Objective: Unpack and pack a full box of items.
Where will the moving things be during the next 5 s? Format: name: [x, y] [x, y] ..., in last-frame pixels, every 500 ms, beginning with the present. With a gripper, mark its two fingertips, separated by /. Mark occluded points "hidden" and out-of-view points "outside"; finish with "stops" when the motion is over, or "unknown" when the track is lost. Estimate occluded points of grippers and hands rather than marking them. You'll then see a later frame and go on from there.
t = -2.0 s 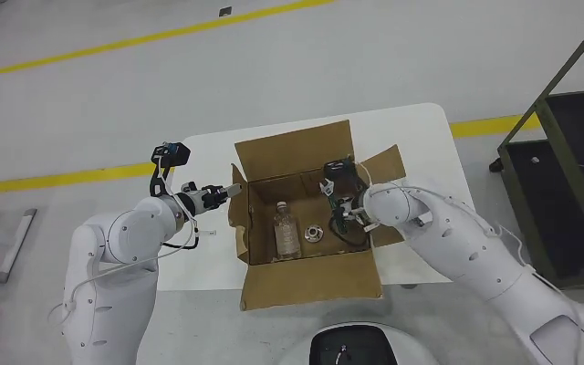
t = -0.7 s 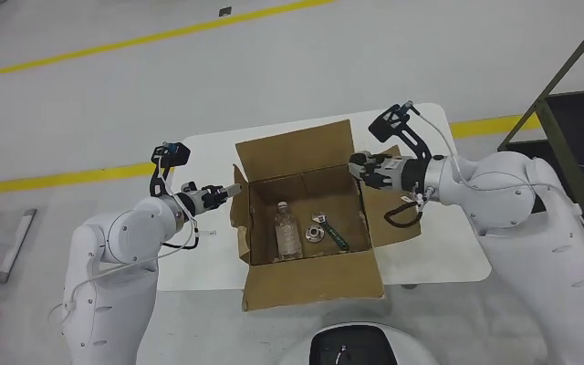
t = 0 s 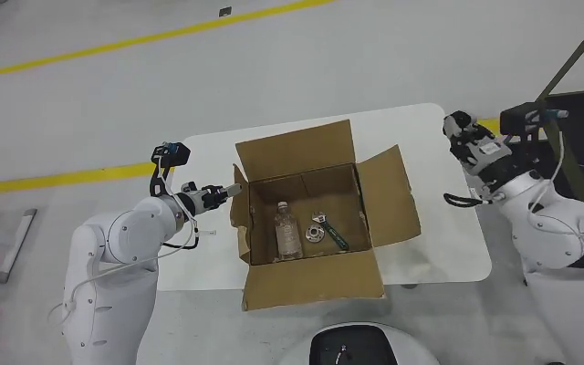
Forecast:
cardboard box: [309, 215] [309, 215] [309, 215] [309, 215] [309, 215] [309, 215] [308, 216] [307, 218] [307, 223] [307, 227] [307, 230]
robot's left gripper: [193, 192]/[243, 188] [193, 192]/[243, 188] [193, 192]/[243, 188] [186, 193]/[233, 191] [216, 200]/[217, 200] [251, 201]/[252, 201] [258, 200]/[258, 200] [261, 210]/[261, 210] [251, 205]/[270, 220] [217, 197]/[258, 224] [180, 195]/[232, 210]
robot's right gripper: [445, 117]/[446, 117] [421, 165]/[422, 165] [344, 184]/[344, 184] [334, 190]/[334, 190] [336, 191]/[336, 191] [382, 135]/[382, 135] [364, 124]/[364, 124] [343, 133]/[343, 133] [337, 151]/[338, 151] [329, 171]/[329, 171] [323, 183]/[323, 183]

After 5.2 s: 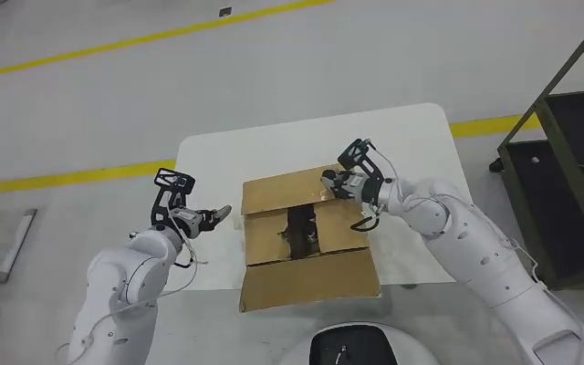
robot's left gripper: [181, 195]/[233, 210] [168, 201]/[221, 223] [175, 249]/[212, 290] [200, 260]/[230, 309] [219, 258]/[247, 311] [220, 228]/[256, 277] [216, 203]/[258, 242] [216, 204]/[257, 240] [189, 198]/[236, 230] [197, 210]/[239, 240] [199, 216]/[240, 243]
robot's right gripper: [322, 179]/[322, 178] [324, 180]/[324, 180] [321, 183]/[322, 183] [319, 185]/[320, 184] [321, 184]/[321, 183] [321, 187]/[321, 186] [338, 157]/[338, 157] [326, 186]/[326, 186] [323, 186]/[324, 186] stops

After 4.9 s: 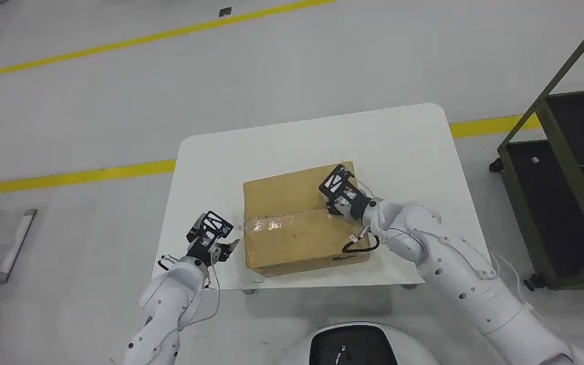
robot's left gripper: [198, 215]/[239, 244] [209, 206]/[250, 231] [199, 201]/[246, 219] [198, 191]/[247, 209] [203, 177]/[254, 198] [221, 158]/[275, 186] [254, 158]/[303, 195] [217, 168]/[270, 197] [204, 174]/[259, 200] [198, 175]/[253, 194] [198, 175]/[253, 194]
robot's right gripper: [322, 190]/[322, 190] [320, 193]/[321, 193] [321, 191]/[321, 191] [321, 193]/[322, 193] [322, 194]/[322, 194] [326, 192]/[326, 191] [366, 171]/[366, 171] [359, 164]/[380, 156] [346, 172]/[371, 160] [336, 155]/[355, 159] [328, 163]/[343, 164]

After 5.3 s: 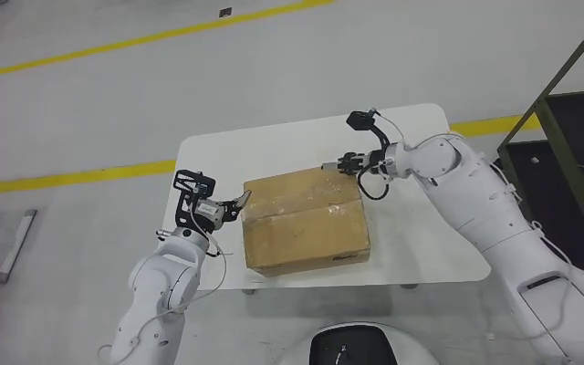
robot's left gripper: [198, 175]/[253, 194] [198, 175]/[253, 194] [198, 175]/[253, 194] [198, 175]/[253, 194] [198, 175]/[253, 194] [198, 175]/[253, 194] [198, 175]/[253, 194] [198, 175]/[253, 194] [198, 175]/[253, 194] [213, 181]/[258, 199] [261, 199]/[262, 199]
robot's right gripper: [323, 169]/[348, 166] [321, 175]/[336, 172] [324, 176]/[337, 173] [327, 180]/[331, 178] [318, 174]/[318, 173] [303, 168]/[303, 168] [310, 173]/[310, 173] [331, 183]/[332, 183] [341, 189]/[341, 189] [344, 192]/[345, 192] [345, 194]/[346, 194]

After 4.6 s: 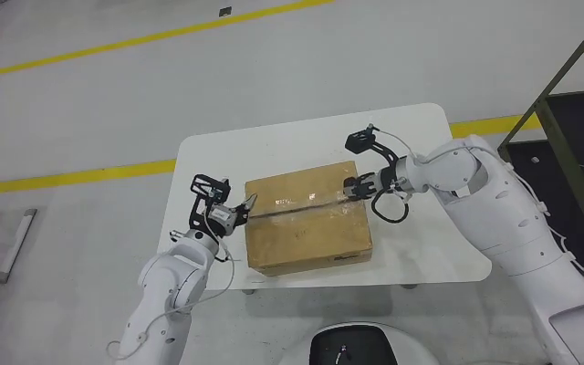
robot's left gripper: [223, 182]/[259, 198] [263, 201]/[263, 201] [268, 209]/[268, 209] [268, 209]/[269, 209] [246, 191]/[280, 216] [182, 184]/[238, 199] [164, 190]/[221, 200] stops
robot's right gripper: [344, 193]/[344, 193] [345, 194]/[346, 194] [345, 193]/[345, 193] [347, 188]/[356, 185] [346, 159]/[350, 158] [319, 167]/[319, 167] [279, 201]/[279, 201] [282, 193]/[282, 193] [284, 174]/[284, 173] [285, 196]/[285, 195] [284, 203]/[284, 203]

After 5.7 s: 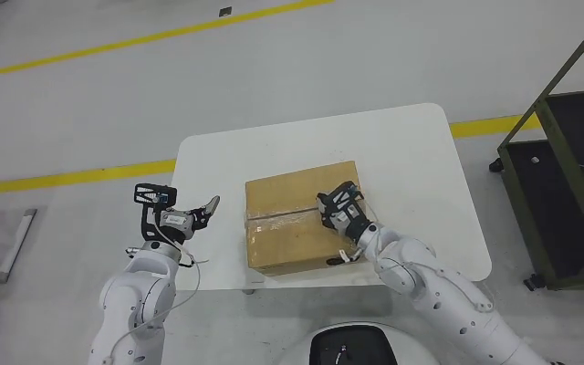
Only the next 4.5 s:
robot's right gripper: [317, 197]/[318, 197] [351, 187]/[352, 187] [265, 206]/[265, 206] [262, 216]/[262, 216] [289, 213]/[290, 212] [336, 201]/[337, 201] [324, 194]/[325, 193] [263, 214]/[263, 214] [315, 200]/[315, 200] [415, 172]/[416, 172]

